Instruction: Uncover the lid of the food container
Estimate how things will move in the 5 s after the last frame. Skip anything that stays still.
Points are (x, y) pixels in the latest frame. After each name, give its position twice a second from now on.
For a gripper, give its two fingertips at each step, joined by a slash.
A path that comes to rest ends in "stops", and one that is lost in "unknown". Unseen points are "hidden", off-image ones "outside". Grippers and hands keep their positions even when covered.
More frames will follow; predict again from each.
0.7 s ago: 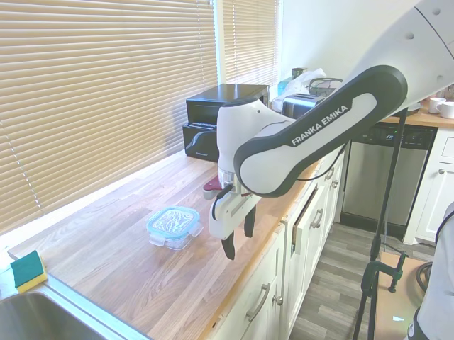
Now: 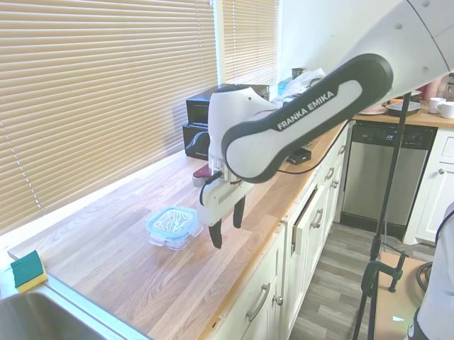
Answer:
clear lid with blue rim: (174, 223) (174, 223) (174, 223) hidden hidden (174, 223) (174, 223) (175, 222) (177, 221) (177, 219) (178, 214)
robot gripper: (219, 248)/(237, 227) (187, 244)/(207, 220) (167, 258)/(186, 231) (159, 261)/(175, 234) (155, 257)/(168, 232) (153, 254)/(162, 231) (158, 252)/(163, 232) (160, 247)/(164, 233) (163, 241)/(165, 233) (165, 233)/(167, 229) (166, 222)/(168, 218)

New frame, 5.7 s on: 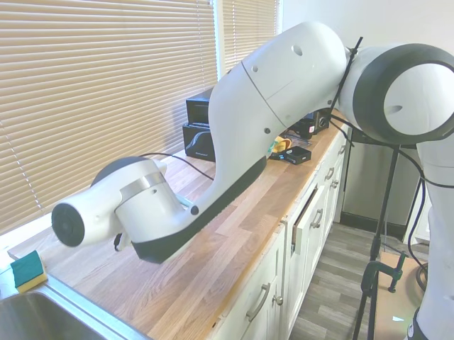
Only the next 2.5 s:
clear lid with blue rim: (178, 208) (188, 199) (198, 195) (206, 195) (213, 198) (219, 204)
robot gripper: (168, 206)/(170, 203) (179, 188)/(181, 185) (192, 180)/(194, 178) (207, 179)/(210, 176) (221, 183)/(225, 180) (233, 193)/(237, 190)

